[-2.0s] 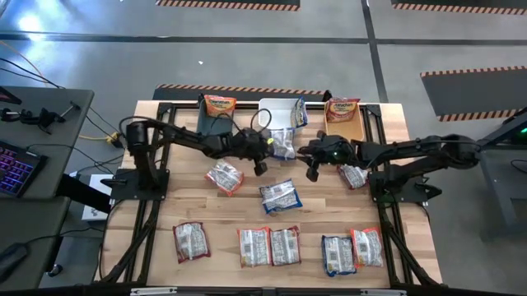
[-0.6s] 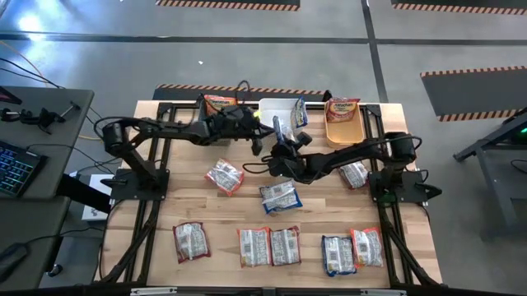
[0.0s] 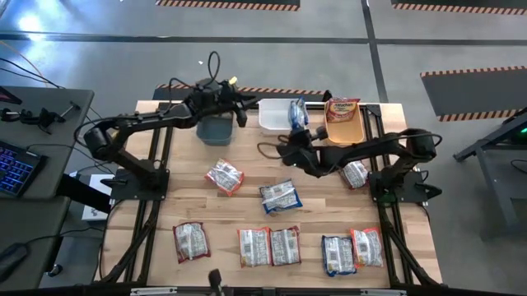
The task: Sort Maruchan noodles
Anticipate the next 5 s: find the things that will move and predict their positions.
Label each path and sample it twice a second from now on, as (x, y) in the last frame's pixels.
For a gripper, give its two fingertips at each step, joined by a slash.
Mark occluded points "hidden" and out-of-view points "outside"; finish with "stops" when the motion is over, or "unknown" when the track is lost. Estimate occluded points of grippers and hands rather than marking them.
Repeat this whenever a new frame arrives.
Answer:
blue noodle packet: (296, 116) (298, 106) (297, 104) (298, 105) (297, 107) (297, 111) stops
robot's left gripper: (256, 97)/(258, 101) (256, 96)/(257, 98) (256, 97)/(257, 99) (256, 97)/(257, 99) (256, 98)/(257, 99) (255, 100)/(256, 101) (252, 104)/(252, 105) (252, 107)/(252, 108) stops
robot's right gripper: (294, 124)/(295, 124) (297, 112)/(297, 111) (295, 110)/(295, 110) (296, 110)/(299, 110) (295, 111)/(302, 111) (293, 107)/(303, 104) (295, 98)/(302, 94) (287, 107)/(297, 101) (290, 107)/(296, 105) (294, 105)/(294, 105) (293, 96)/(293, 96)

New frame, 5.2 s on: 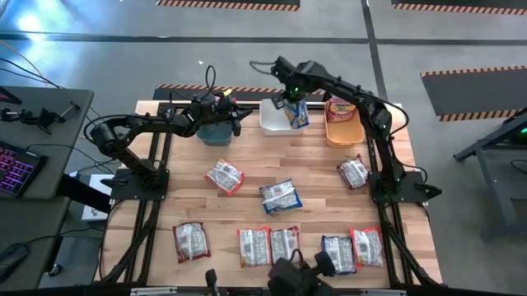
blue noodle packet: (296, 113) (295, 114) (294, 115) (294, 116) (292, 116) (281, 118) (283, 117) (293, 116) stops
robot's right gripper: (292, 99)/(292, 99) (291, 101)/(291, 101) (293, 108)/(293, 108) (292, 109)/(295, 108) (294, 101)/(301, 99) (267, 105)/(268, 105) (270, 113)/(270, 113) (292, 109)/(292, 109) (301, 112)/(301, 112) (292, 104)/(292, 104) (291, 123)/(291, 123)

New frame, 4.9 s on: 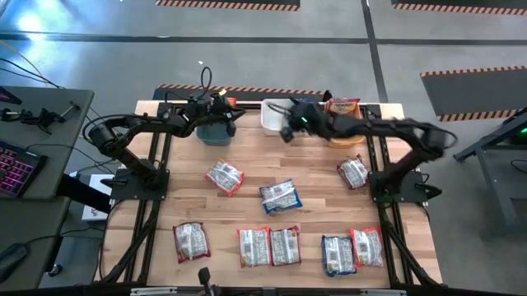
orange noodle packet: (366, 247) (366, 247) (366, 247) (366, 247) (366, 247) (367, 247) (369, 246) (365, 237) stops
robot's left gripper: (246, 111)/(246, 112) (257, 131)/(257, 132) (260, 141)/(260, 142) (259, 139)/(260, 141) (259, 140)/(260, 141) (259, 140)/(260, 141) (257, 142)/(257, 143) (256, 144)/(256, 145) stops
robot's right gripper: (288, 117)/(288, 117) (304, 145)/(304, 145) (310, 161)/(310, 161) (338, 208)/(338, 208) (348, 238)/(356, 235) (352, 236)/(358, 234) (361, 236)/(362, 236) (337, 211)/(337, 211) (346, 224)/(352, 222) (349, 229)/(359, 226) (350, 224)/(351, 224)

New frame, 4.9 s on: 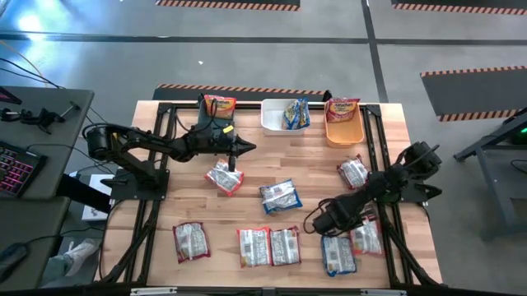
orange noodle packet: (365, 236) (352, 224) (348, 217) (344, 210) (338, 198) (340, 198) (324, 188) (307, 177) (291, 167) (289, 163) (287, 160)
robot's right gripper: (353, 226)/(354, 225) (330, 207)/(330, 207) (364, 232)/(364, 232) (350, 231)/(350, 231) (322, 210)/(323, 209) (320, 208)/(328, 195) (327, 203)/(331, 196) (311, 193)/(311, 192) (285, 166)/(285, 166) (284, 149)/(284, 149) (287, 153)/(287, 153)

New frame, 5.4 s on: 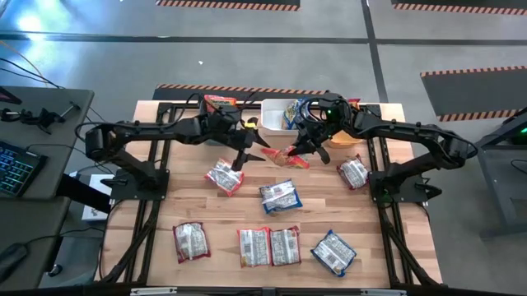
orange noodle packet: (286, 157) (286, 155) (286, 153) (286, 152) (283, 156) (280, 149) (275, 134) (270, 118) (259, 111) (249, 103) (238, 97)
robot's left gripper: (269, 148)/(266, 160) (274, 151)/(270, 162) (272, 156)/(271, 158) (270, 154)/(270, 154) (270, 152)/(270, 152) (274, 135)/(274, 135) (273, 115)/(273, 115) (262, 99)/(262, 99) (263, 91)/(263, 91) (257, 89)/(257, 89) (229, 89)/(229, 89)
robot's right gripper: (288, 154)/(288, 154) (288, 154)/(288, 154) (286, 152)/(286, 152) (284, 140)/(284, 138) (301, 132)/(300, 122) (314, 145)/(315, 132) (309, 139)/(313, 126) (283, 127)/(287, 114) (272, 123)/(278, 110) stops

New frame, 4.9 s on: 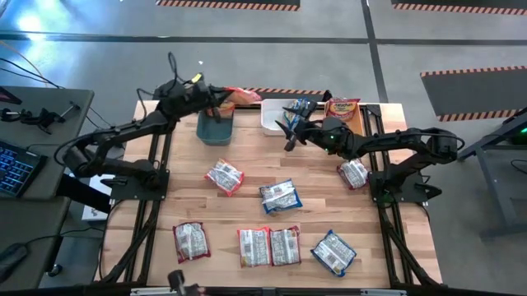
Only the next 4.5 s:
orange noodle packet: (240, 96) (225, 102) (226, 106) (225, 112) (224, 118) stops
robot's left gripper: (233, 90)/(233, 90) (219, 91)/(219, 91) (222, 96)/(222, 96) (217, 101)/(218, 102) (211, 98)/(214, 101) (223, 105)/(223, 105) (226, 105)/(227, 112) (229, 110)/(228, 117) (235, 118)/(233, 125) (235, 115)/(235, 115)
robot's right gripper: (275, 120)/(282, 108) (275, 121)/(282, 109) (275, 121)/(282, 109) (275, 123)/(281, 111) (274, 123)/(280, 111) (274, 125)/(279, 112) (274, 138)/(275, 128) (277, 136)/(277, 135) stops

